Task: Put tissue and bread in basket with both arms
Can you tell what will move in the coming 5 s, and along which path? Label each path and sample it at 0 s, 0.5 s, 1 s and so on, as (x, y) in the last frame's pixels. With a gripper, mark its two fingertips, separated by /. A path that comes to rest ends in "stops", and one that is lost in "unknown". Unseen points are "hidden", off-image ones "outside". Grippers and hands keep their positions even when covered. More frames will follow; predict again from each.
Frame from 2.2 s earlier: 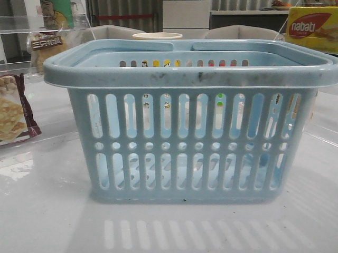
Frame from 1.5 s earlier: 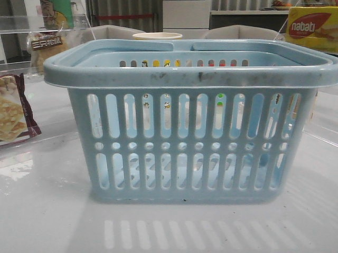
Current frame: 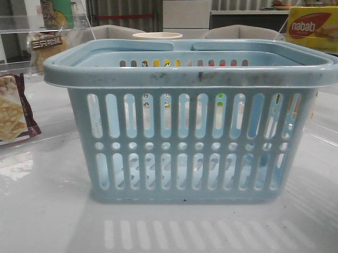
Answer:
robot's left gripper: outside outside outside outside outside outside outside outside outside outside outside/(30, 17)

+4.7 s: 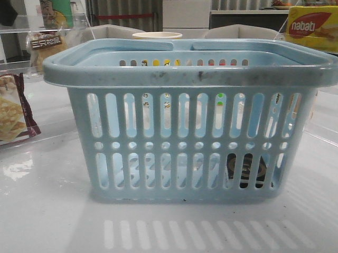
packaged bread with brown label: (48, 52) (48, 52) (47, 51) (86, 77) (126, 103) (166, 129) (146, 139) stops
robot's left gripper: outside/(5, 14) (9, 27)/(41, 28) (33, 46)/(51, 47) outside outside (141, 4)/(164, 2) outside outside outside outside outside

